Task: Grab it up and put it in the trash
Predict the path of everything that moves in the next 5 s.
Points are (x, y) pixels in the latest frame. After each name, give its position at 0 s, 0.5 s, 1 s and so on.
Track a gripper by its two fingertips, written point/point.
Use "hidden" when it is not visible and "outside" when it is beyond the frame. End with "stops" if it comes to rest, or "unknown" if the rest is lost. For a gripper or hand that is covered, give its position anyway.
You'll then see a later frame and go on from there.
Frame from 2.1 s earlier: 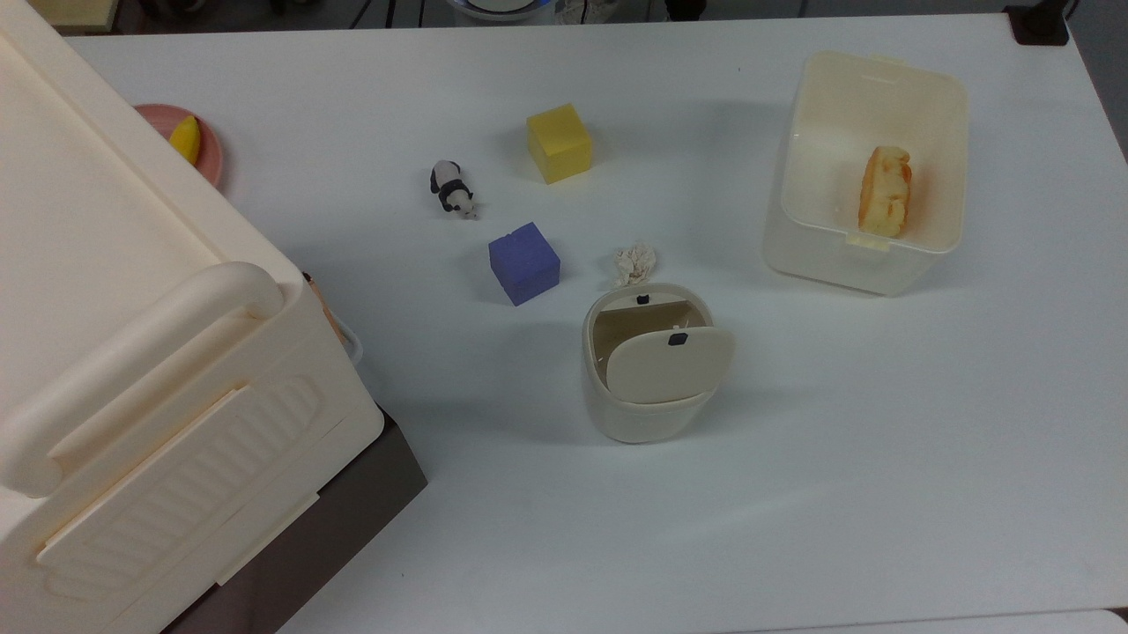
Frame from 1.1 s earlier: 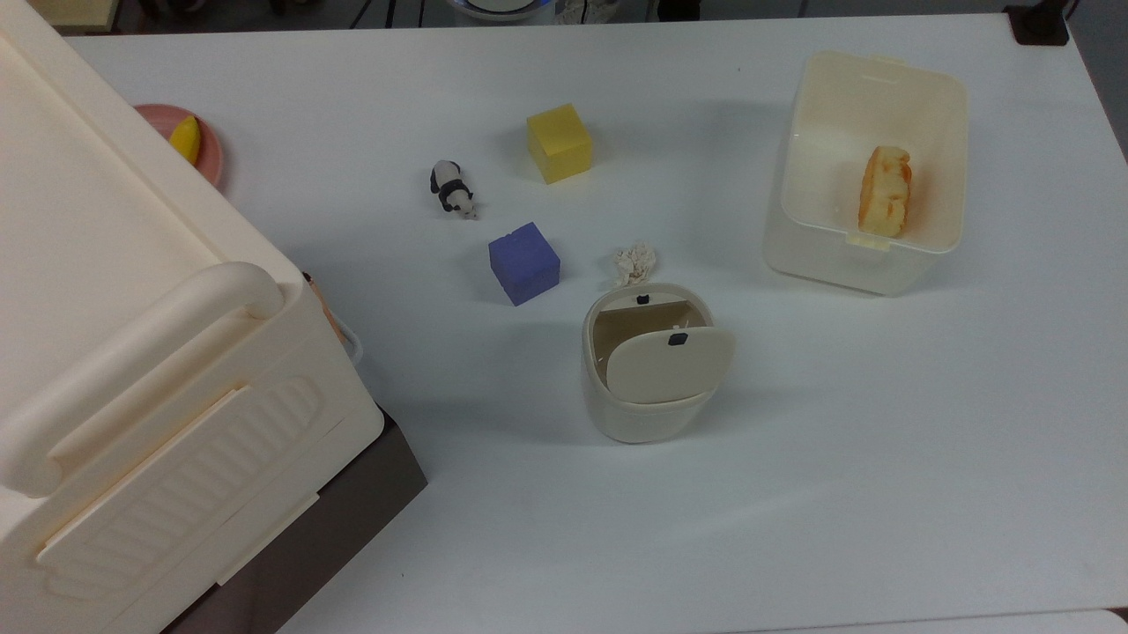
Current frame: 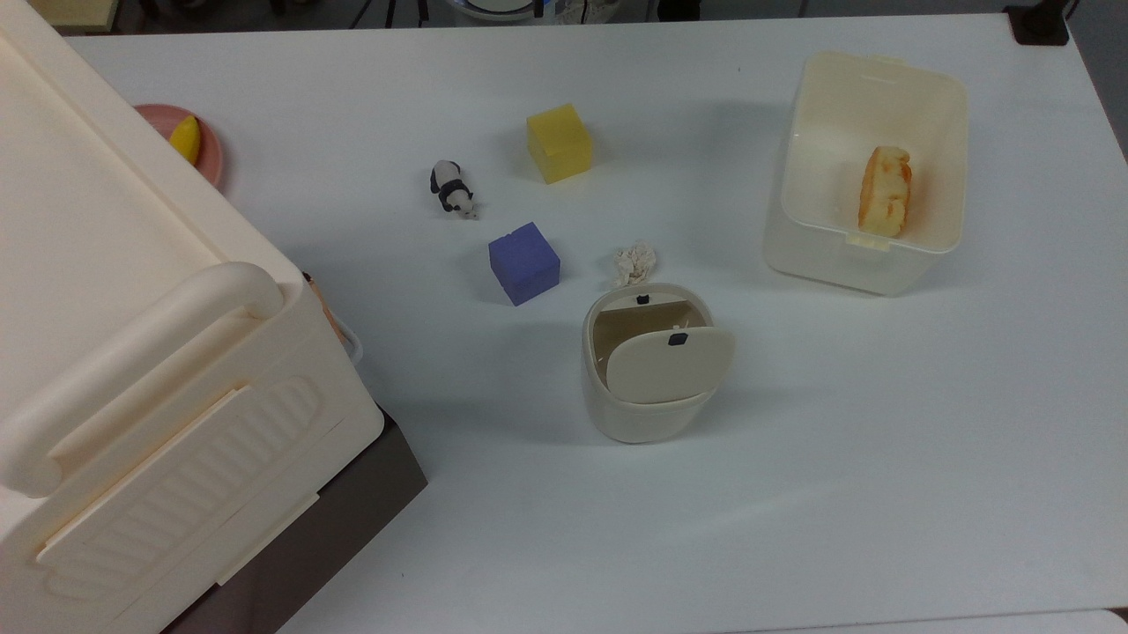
gripper: (430, 16)/(532, 14) (435, 28)/(536, 25) (468, 37)/(567, 30) (500, 71)/(596, 62) (558, 122)/(649, 107) (602, 159)/(680, 129) (617, 210)/(682, 173) (616, 249)/(671, 207) (622, 278)/(674, 242) (627, 274)/(679, 241) (623, 255)/(673, 222)

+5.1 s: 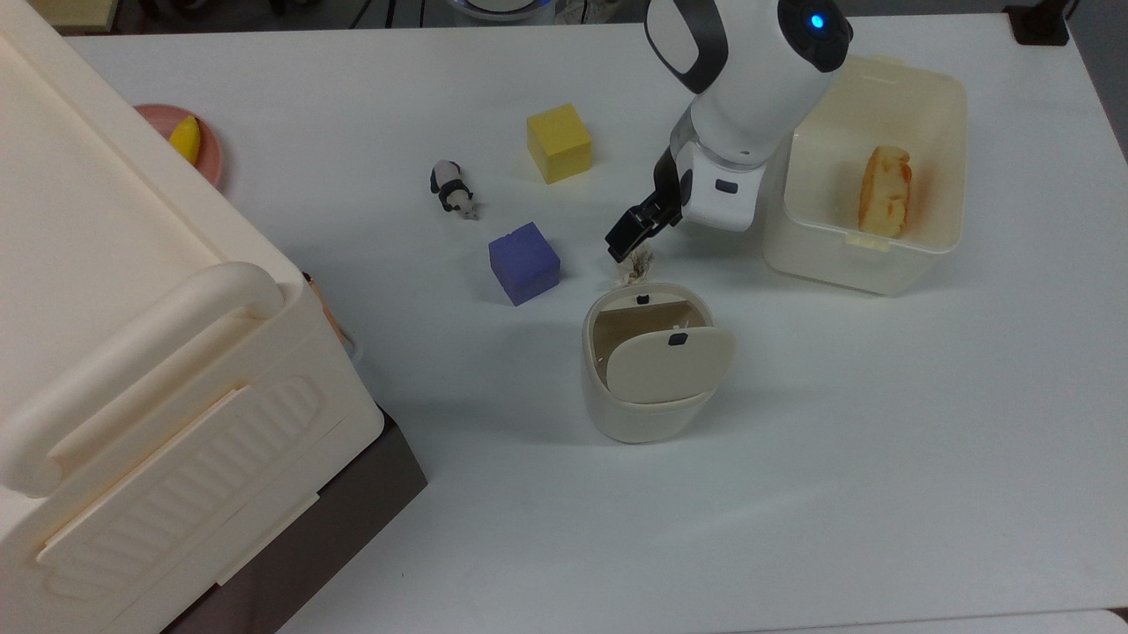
gripper: (620, 252)/(669, 219) (608, 250)/(658, 217) (587, 254)/(634, 225) (606, 252)/(653, 218) (610, 254)/(650, 217) (593, 260)/(623, 229) (615, 257)/(649, 218) (615, 264)/(648, 223) (621, 280)/(653, 239) (626, 280)/(645, 253) (637, 271)/(641, 266)

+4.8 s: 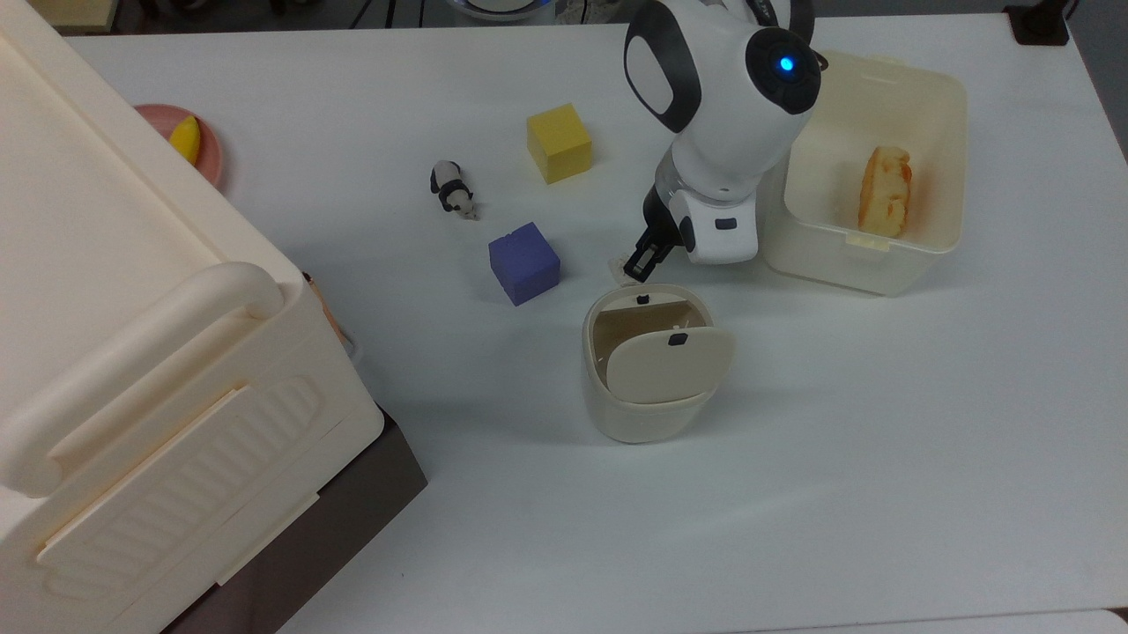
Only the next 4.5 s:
crumpled white paper ball: (629, 268) (640, 261) (610, 213) (619, 283) (634, 314) hidden hidden hidden hidden hidden
gripper: (636, 271)/(640, 265) (665, 249)/(669, 244) (626, 178)/(631, 174) (625, 285)/(630, 281) (643, 314)/(651, 309) (637, 326)/(684, 292) (635, 324)/(696, 280) (593, 153)/(675, 134) outside/(542, 6) (420, 5)/(522, 17)

